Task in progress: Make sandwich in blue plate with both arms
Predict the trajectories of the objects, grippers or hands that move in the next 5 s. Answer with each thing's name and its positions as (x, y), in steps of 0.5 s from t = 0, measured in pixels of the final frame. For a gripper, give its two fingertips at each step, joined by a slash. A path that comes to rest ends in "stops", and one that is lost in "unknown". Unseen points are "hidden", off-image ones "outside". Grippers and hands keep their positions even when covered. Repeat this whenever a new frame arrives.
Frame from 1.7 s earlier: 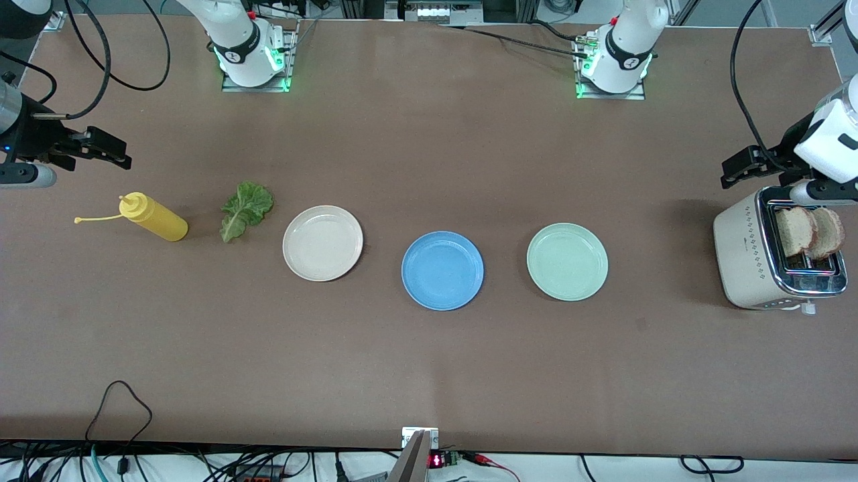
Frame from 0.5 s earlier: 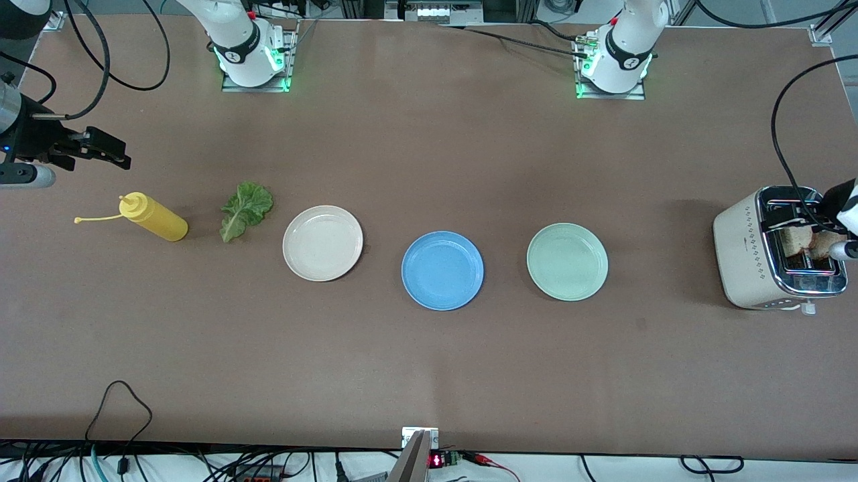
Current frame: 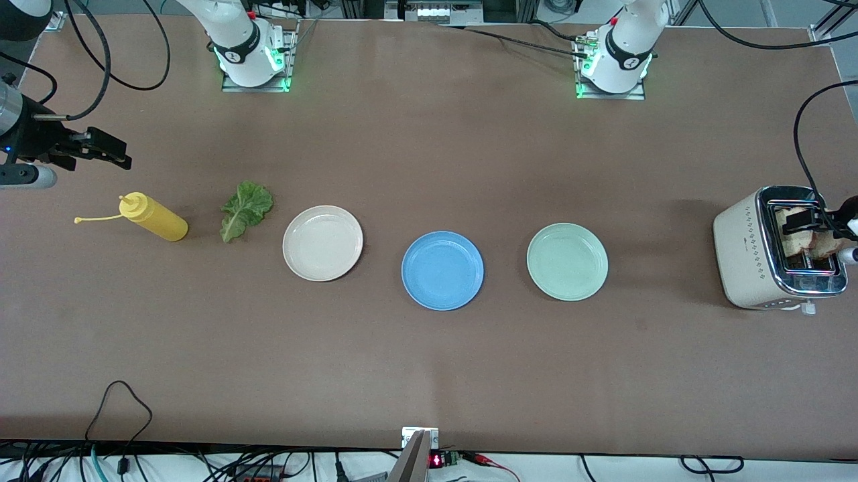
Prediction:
bread slice: (796, 233) (796, 234) (795, 235) (736, 236) (657, 237) (582, 240) (520, 249) (459, 258) (439, 263) (442, 266) (445, 270)
robot's left gripper: (786, 231)/(833, 234) (786, 227)/(828, 231) (780, 228)/(809, 231) (786, 229)/(790, 229) (758, 202)/(762, 204) (570, 239)/(573, 240) (475, 256)/(478, 256) (446, 256)/(449, 257) (443, 254)/(445, 254) (438, 254)/(450, 254) (442, 261)/(469, 261)
robot's right gripper: (75, 166)/(127, 165) (88, 171)/(137, 169) (110, 172)/(156, 171) (110, 172)/(157, 170) (120, 184)/(165, 182) (187, 223)/(226, 225) (208, 227)/(242, 230) (210, 227)/(244, 231) (214, 228)/(245, 231) (228, 230)/(232, 231) (226, 233)/(227, 233)

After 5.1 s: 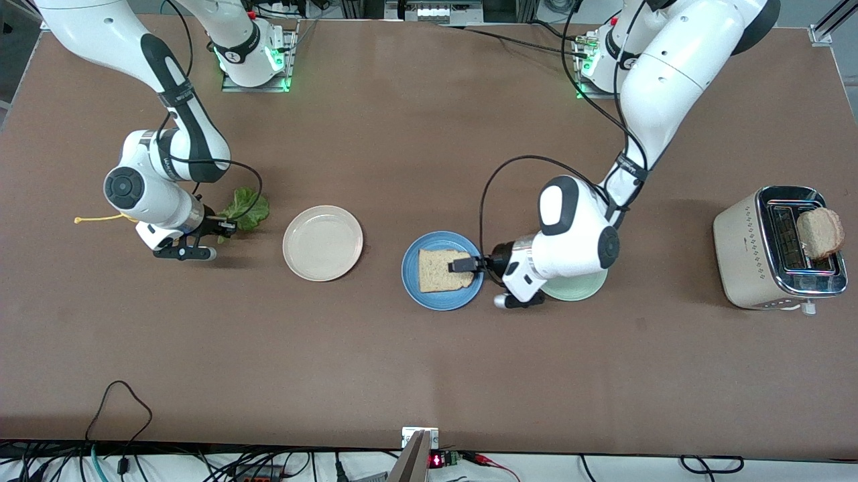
green lettuce leaf: (244, 212) (275, 211) (308, 211) (390, 231) (432, 253) (442, 263) stops
robot's left gripper: (448, 267)/(475, 265) (513, 284)/(545, 285) (622, 284)/(662, 284) (680, 276)/(730, 276) (700, 252)/(753, 250) (701, 250)/(754, 249) (715, 247)/(767, 244) (723, 230)/(776, 228) (728, 219)/(780, 216) (736, 219)/(788, 215) (727, 219)/(778, 217)
robot's right gripper: (224, 235)/(226, 235) (211, 235)/(213, 235) (277, 231)/(279, 232) (371, 235)/(372, 236) (399, 257)/(399, 258) (407, 267)/(407, 268) (419, 264)/(419, 267) (417, 259)/(421, 274) (409, 250)/(420, 283) (369, 234)/(393, 262) (287, 197)/(322, 215)

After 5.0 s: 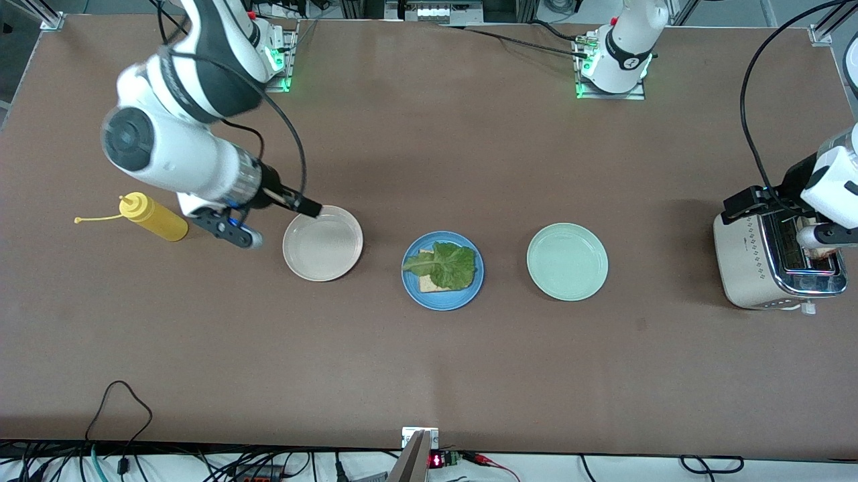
robot's left gripper: (726, 219)/(777, 217) (722, 214)/(774, 212) (730, 199)/(784, 197) stops
robot's right gripper: (282, 195)/(318, 212) (168, 158)/(207, 153) (82, 173)/(116, 150) (58, 195)/(86, 162) (82, 206)/(104, 173) (105, 213)/(124, 181) (127, 225)/(145, 194) (140, 234)/(158, 203) (150, 241)/(167, 210) (161, 244)/(177, 213) (171, 245)/(182, 221)

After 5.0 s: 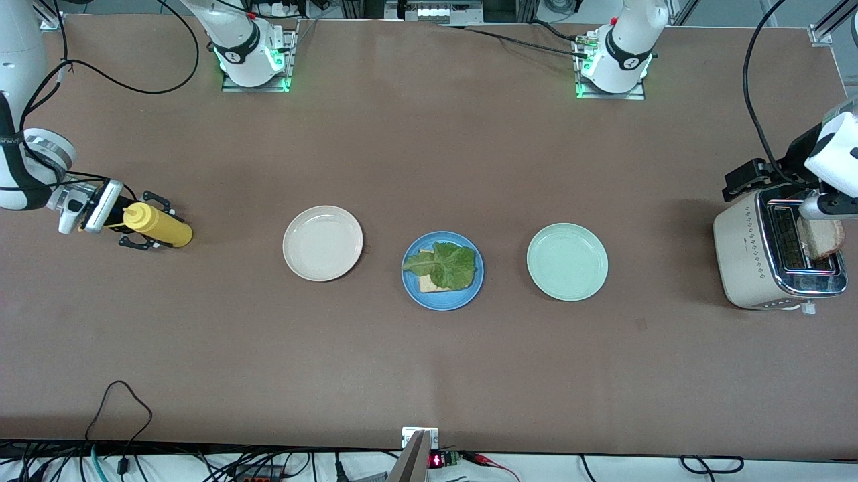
yellow mustard bottle: (158, 224) (181, 231) (203, 239) (230, 244) (284, 239) (338, 234) (362, 235) (370, 238) (343, 239) (270, 237) (195, 234)
robot's left gripper: (726, 196)/(779, 194) (726, 196)/(779, 194) (727, 196)/(780, 194) (757, 209)/(808, 204) (808, 227)/(854, 227) (829, 230)/outside (812, 228)/(852, 237) (813, 226)/(847, 233) (812, 229)/(841, 235) (821, 231)/(827, 232) (847, 215)/(854, 217)
robot's right gripper: (172, 245)/(183, 222) (183, 257)/(192, 234) (191, 269)/(200, 244) (228, 265)/(238, 239) (269, 260)/(282, 234) (308, 249)/(321, 226) (336, 246)/(346, 225) (340, 253)/(349, 231) (334, 257)/(344, 235) (267, 262)/(281, 237) (181, 257)/(190, 227)

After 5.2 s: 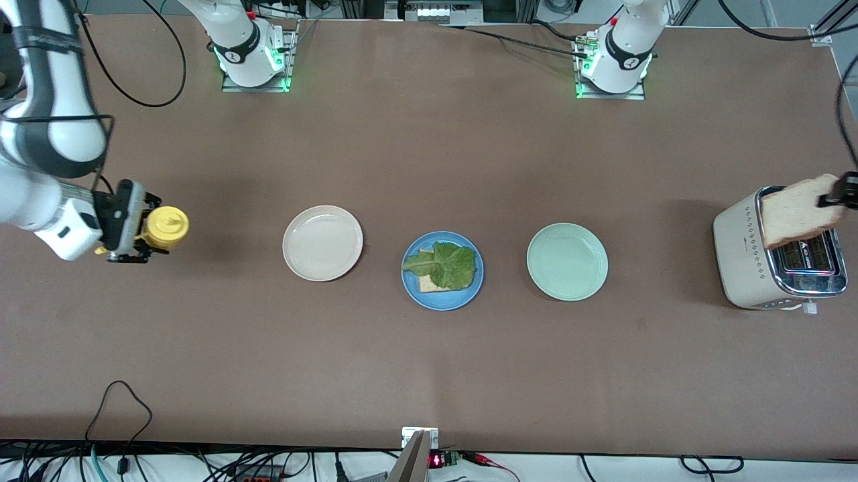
bread slice: (802, 210) (607, 215) (483, 244) (444, 253) (438, 256) (440, 260) (443, 264) (446, 267) stops
yellow mustard bottle: (165, 226) (137, 207) (152, 212) (158, 217) (150, 218) stops
robot's left gripper: (815, 202)/(822, 205) (618, 211)/(623, 213) (494, 240)/(498, 240) (453, 247)/(456, 248) (447, 251)/(449, 251) (448, 253)/(451, 253) (447, 256)/(459, 257) (465, 273)/(486, 276) (478, 269)/(503, 276) (577, 257)/(615, 268) (705, 239)/(755, 238)
robot's right gripper: (164, 250)/(170, 222) (155, 230)/(157, 204) (172, 233)/(175, 209) (176, 236)/(179, 213) (167, 237)/(171, 214) (160, 244)/(168, 212) (138, 247)/(149, 215) (103, 250)/(116, 217) (37, 234)/(58, 196) (31, 205)/(63, 168) (89, 171)/(133, 154)

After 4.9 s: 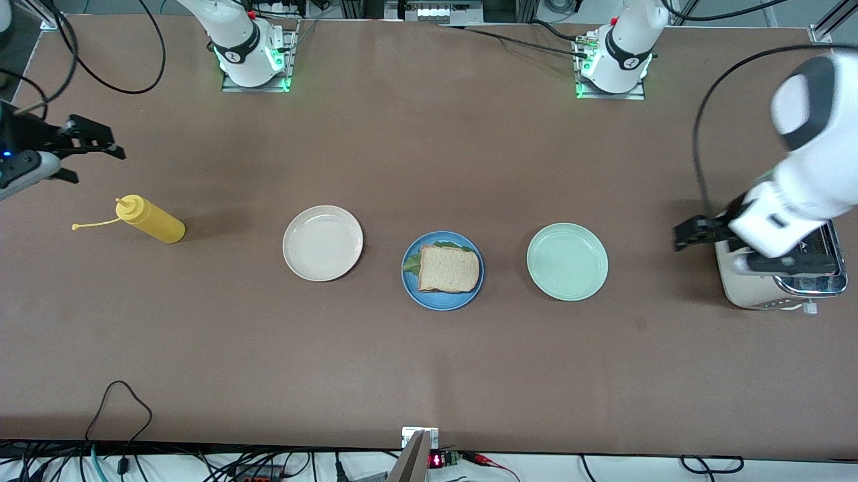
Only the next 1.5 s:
robot's left gripper: (673, 247)/(720, 249) (725, 210)/(778, 208) (715, 180)/(767, 179) (712, 175)/(764, 174)

